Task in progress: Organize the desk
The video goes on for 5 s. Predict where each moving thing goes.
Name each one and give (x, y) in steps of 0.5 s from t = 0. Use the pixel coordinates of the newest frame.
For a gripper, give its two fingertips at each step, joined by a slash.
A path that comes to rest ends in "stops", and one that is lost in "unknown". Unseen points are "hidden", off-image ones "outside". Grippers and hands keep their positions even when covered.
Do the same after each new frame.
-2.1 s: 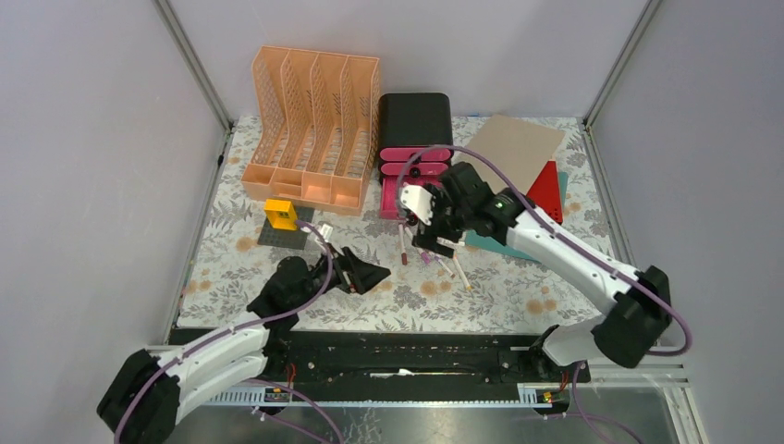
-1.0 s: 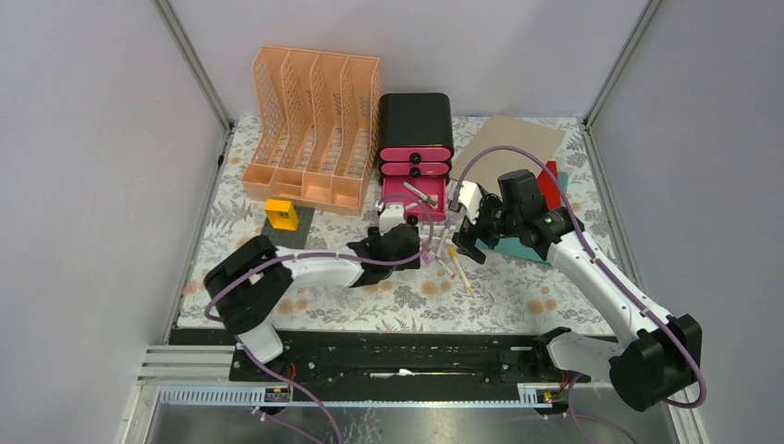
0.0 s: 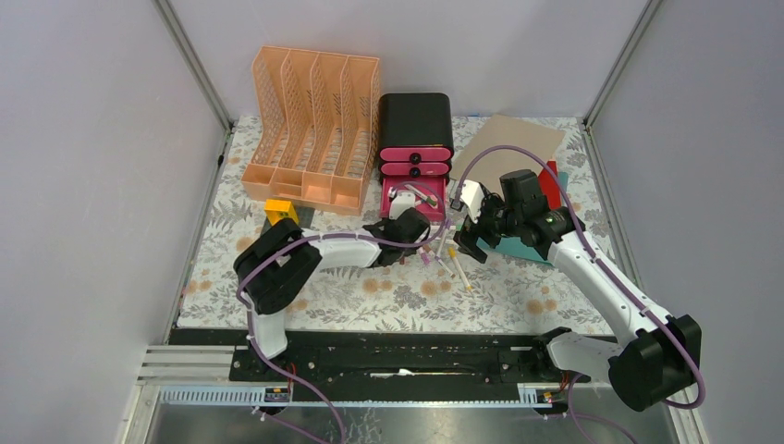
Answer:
white marker with dark red cap: (403, 245) hidden hidden hidden hidden hidden hidden hidden hidden (416, 199) (416, 199)
robot's left gripper: (402, 243)/(405, 243) (397, 246)/(401, 246) (397, 231)/(400, 233) (405, 188)/(407, 191) (410, 188)/(411, 191) (417, 180)/(418, 183) (420, 181)/(420, 184) (415, 191)/(415, 194) (413, 179)/(416, 194) (380, 167)/(410, 188) (370, 230)/(394, 231)

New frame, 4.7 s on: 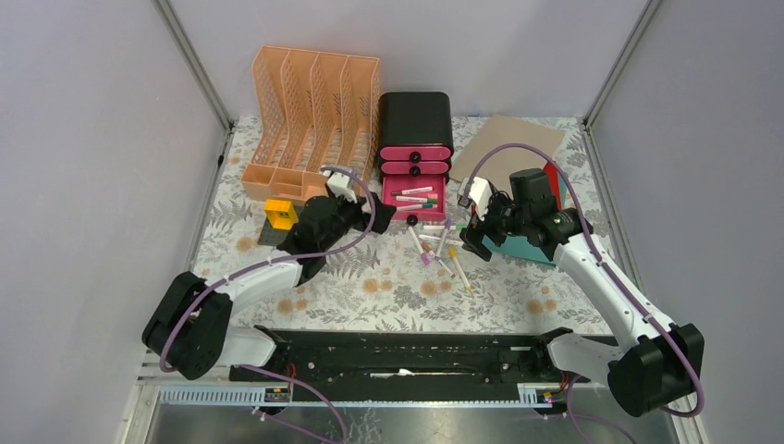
robot's left gripper: (368, 199)/(396, 207) (382, 246)/(407, 244) (398, 256)/(422, 251) (409, 247)/(425, 244) (409, 247)/(418, 246) (394, 248)/(409, 249) (396, 244)/(401, 245) (393, 252)/(396, 253) (390, 250)/(393, 252) (406, 199)/(407, 202) (391, 164)/(413, 189)

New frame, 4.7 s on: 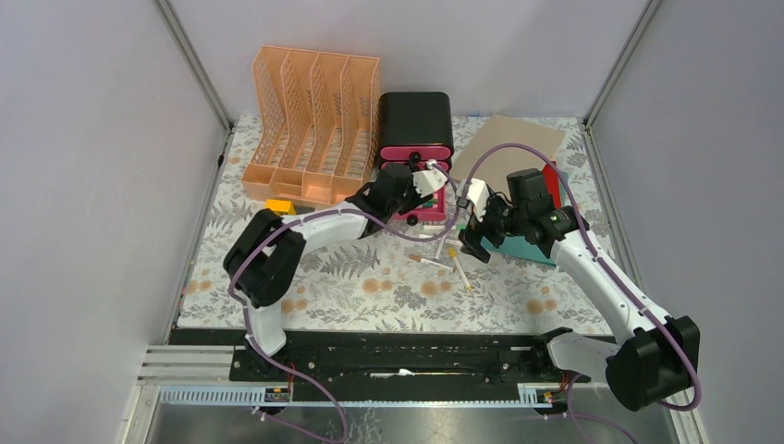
white marker with yellow cap: (461, 270) (461, 270) (461, 270) (461, 270) (461, 269) (463, 265) (465, 263) (465, 259) (446, 223) (423, 186) hidden
robot's left gripper: (400, 177)/(412, 195) (377, 149)/(411, 167) (359, 182)/(393, 197) (348, 201)/(381, 214) (347, 200)/(380, 213) (347, 200)/(379, 213) (348, 200)/(380, 214) (347, 200)/(379, 213) (333, 192)/(367, 204) (321, 189)/(357, 198) (336, 190)/(369, 204)
robot's right gripper: (461, 249)/(474, 217) (459, 251)/(471, 219) (457, 261)/(472, 236) (460, 273)/(467, 262) (459, 273)/(465, 265) (465, 270)/(471, 262) (465, 266)/(467, 264) (466, 260)/(467, 258) (459, 228)/(460, 225) (426, 195)/(427, 190) (421, 214)/(430, 188)

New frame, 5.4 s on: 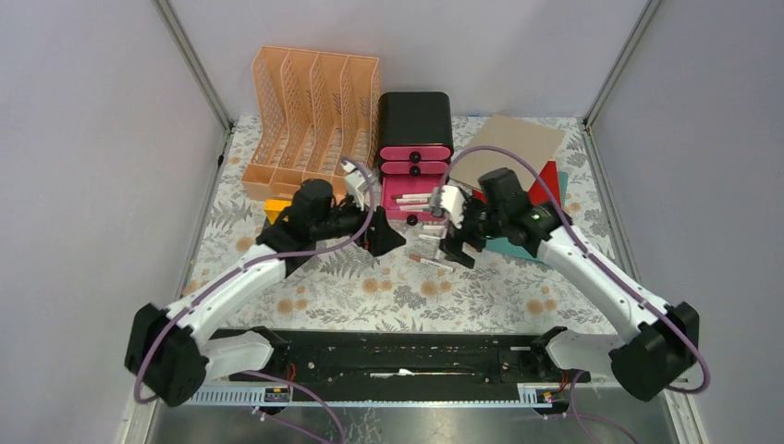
robot's left gripper: (386, 222)/(406, 240) (416, 250)/(434, 270) (421, 257)/(434, 283) (421, 254)/(428, 271) (424, 258)/(426, 263) (423, 262)/(423, 262) (411, 264)/(411, 264) (421, 249)/(426, 263) (429, 256)/(430, 258) (420, 260)/(420, 260) (401, 238)/(408, 242)
robot's right gripper: (445, 256)/(454, 221) (467, 244)/(483, 213) (478, 237)/(497, 205) (479, 238)/(498, 206) (479, 239)/(499, 207) (480, 240)/(499, 208) (478, 238)/(497, 206) (478, 238)/(496, 207) (478, 237)/(497, 206) (478, 238)/(496, 206) (470, 245)/(485, 214)

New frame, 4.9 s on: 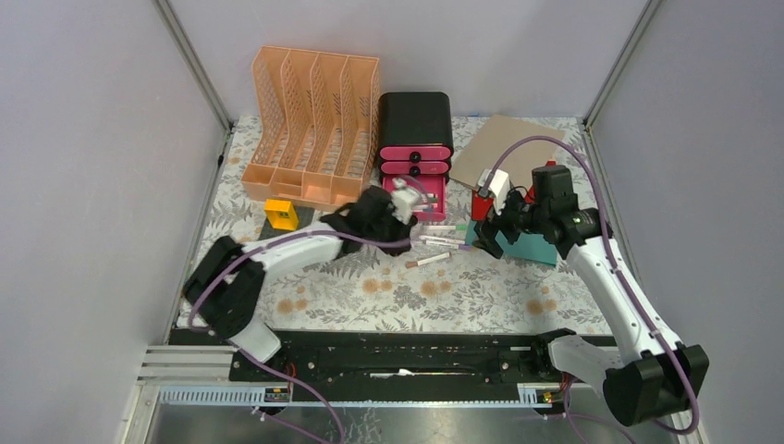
white marker with brown cap: (429, 260) (429, 260) (429, 260) (429, 260) (428, 258) (428, 258) hidden hidden hidden (413, 202) (413, 202)
robot's left gripper: (405, 243)/(410, 247) (401, 250)/(405, 243) (358, 212)/(376, 217) (323, 224)/(351, 230) (308, 216)/(339, 222) (306, 216)/(338, 221) (305, 215)/(337, 221) (303, 215)/(336, 221) (317, 220)/(346, 225) (349, 244)/(365, 242) (365, 252)/(376, 250)
robot's right gripper: (472, 243)/(488, 211) (462, 268)/(461, 235) (436, 277)/(426, 246) (432, 272)/(427, 249) (431, 261)/(430, 260) (430, 260)/(430, 260) (424, 245)/(424, 245) (413, 205)/(413, 199) (413, 227)/(416, 196) (435, 261)/(437, 232) (447, 253)/(452, 236)

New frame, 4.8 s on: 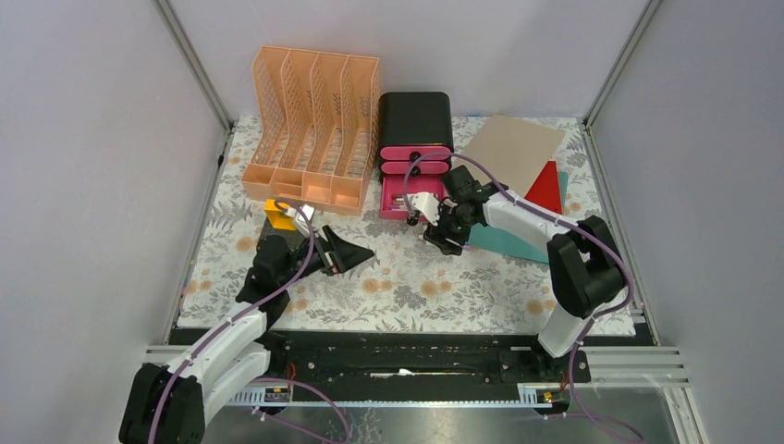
white marker with purple cap: (447, 244) (447, 244) (447, 244) (447, 245) (445, 248) (441, 251) (436, 255) (433, 260) (430, 263) (427, 263) (423, 263)
robot's left gripper: (361, 253)/(373, 251) (367, 253)/(378, 251) (367, 254)/(379, 252) (367, 256)/(378, 253) (368, 258)/(378, 256) (360, 248)/(370, 249) (361, 247)/(372, 244) (365, 251)/(374, 246) (371, 260)/(380, 251) (379, 272)/(390, 257) (397, 267)/(407, 254)
robot's right gripper: (444, 254)/(449, 234) (450, 252)/(454, 239) (450, 251)/(454, 240) (451, 251)/(453, 244) (451, 254)/(453, 248) (441, 259)/(442, 255) (440, 261)/(441, 257) (438, 265)/(439, 261) (435, 267)/(436, 264) (432, 267)/(434, 264) (425, 268)/(426, 265)

